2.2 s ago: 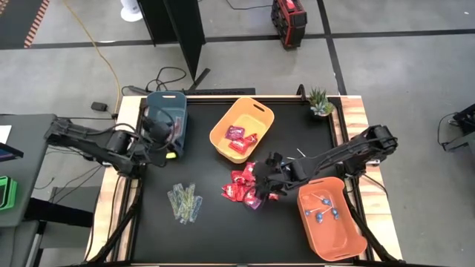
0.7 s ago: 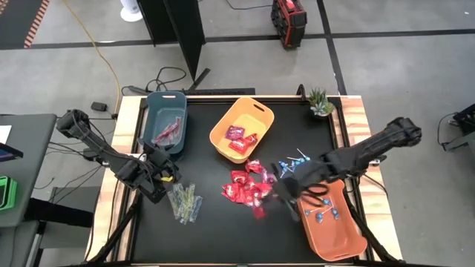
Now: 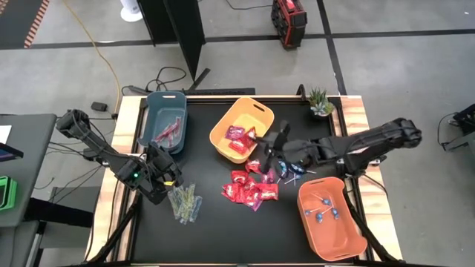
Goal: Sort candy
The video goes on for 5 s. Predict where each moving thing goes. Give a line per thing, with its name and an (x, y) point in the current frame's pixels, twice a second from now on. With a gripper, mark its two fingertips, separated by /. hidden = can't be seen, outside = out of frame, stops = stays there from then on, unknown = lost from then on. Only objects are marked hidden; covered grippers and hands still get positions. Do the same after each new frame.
red wrapped candy: (250, 136) (244, 117) (245, 125) (246, 132) stops
purple wrapped candy: (268, 175) (268, 175) (268, 175) (268, 175) hidden (260, 179) (258, 178) (254, 157) (246, 136) (241, 151) (240, 154)
robot's right gripper: (252, 138)/(252, 138) (245, 123)/(250, 117) (244, 121)/(255, 111) (258, 168)/(262, 154) (265, 180)/(270, 168) (267, 175)/(268, 174) (258, 181)/(258, 180) (252, 148)/(253, 147) (244, 126)/(248, 120) (256, 139)/(263, 125) (288, 149)/(297, 140)

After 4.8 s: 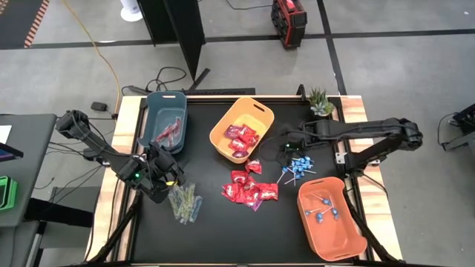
blue lollipop: (304, 156) (304, 156) (304, 156) (304, 155) (304, 153) (307, 157) (312, 170) (318, 182) (319, 201) (316, 212) (315, 212)
robot's right gripper: (279, 150)/(287, 139) (295, 148)/(303, 140) (303, 156)/(310, 149) (302, 156)/(309, 151) (304, 153)/(305, 153) (292, 140)/(292, 140) (286, 151)/(286, 151) (304, 177)/(304, 177) (325, 201)/(328, 198) (308, 199)/(316, 189) (283, 165)/(291, 154)

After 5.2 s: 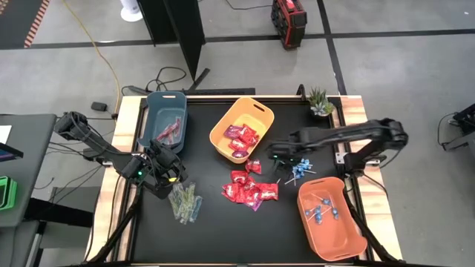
robot's right gripper: (282, 169)/(288, 158) (285, 171)/(287, 165) (282, 171)/(285, 164) (285, 172)/(290, 162) (282, 172)/(286, 164) (281, 175)/(285, 166) (284, 177)/(287, 166) (283, 177)/(284, 173) (282, 177)/(282, 175) (272, 176)/(272, 174) (294, 187)/(294, 186)

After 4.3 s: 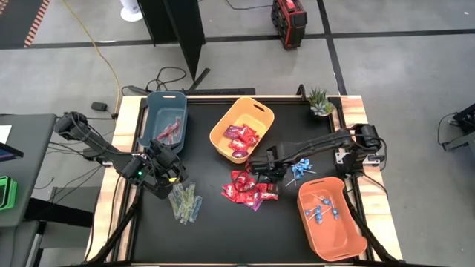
red wrapped candy: (269, 192) (269, 192) (269, 192) (269, 192) hidden hidden hidden hidden hidden (251, 150) (241, 122)
robot's left gripper: (182, 143)/(191, 154) (182, 144)/(191, 154) (186, 147)/(194, 159) (198, 157)/(204, 170) (202, 164)/(207, 176) (205, 164)/(209, 177) (203, 160)/(209, 173) (203, 159)/(208, 172) (191, 169)/(194, 182) (184, 178)/(186, 191) (181, 181)/(181, 194)
robot's right gripper: (275, 176)/(275, 175) (282, 180)/(282, 179) (308, 204)/(309, 203) (326, 212)/(331, 208) (311, 208)/(323, 198) (267, 194)/(273, 180) (266, 197)/(270, 184) (271, 194)/(271, 189) (259, 186)/(259, 185) (250, 153)/(250, 153) (242, 125)/(247, 117)

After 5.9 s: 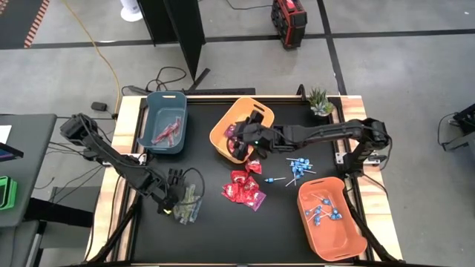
clear-wrapped candy stick: (182, 202) hidden hidden hidden hidden (168, 133) stops
robot's left gripper: (184, 189)/(181, 199) (185, 192)/(182, 200) (185, 187)/(185, 187) (180, 138)/(180, 139) (164, 119)/(169, 122) (195, 135)/(201, 147) (206, 160)/(210, 173) (202, 172)/(205, 184) stops
robot's right gripper: (228, 137)/(235, 123) (228, 139)/(235, 125) (226, 147)/(232, 132) (231, 166)/(236, 150) (231, 166)/(237, 150) (244, 181)/(249, 166) (251, 177)/(258, 164) (252, 170)/(259, 159) (252, 168)/(253, 167) (245, 156)/(245, 156) (244, 125)/(248, 120)

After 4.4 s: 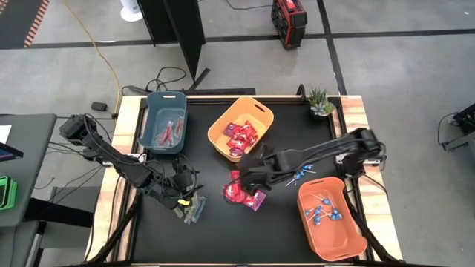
blue lollipop: hidden hidden (274, 179) hidden hidden hidden hidden (291, 171) (315, 190) (310, 202) (307, 203)
robot's left gripper: (200, 173)/(203, 185) (200, 172)/(203, 185) (200, 173)/(204, 185) (200, 173)/(204, 186) (201, 173)/(204, 186) (201, 173)/(204, 185) (201, 172)/(204, 185) (200, 171)/(204, 184) (200, 171)/(204, 183) (202, 162)/(207, 174) (208, 167)/(213, 179)
robot's right gripper: (246, 165)/(246, 165) (246, 125)/(248, 122) (245, 140)/(254, 126) (266, 189)/(270, 174) (267, 185)/(272, 172) (268, 185)/(272, 175) (269, 179)/(269, 178) (282, 173)/(282, 173) (317, 195)/(317, 195) (319, 210)/(325, 205) (304, 195)/(312, 188)

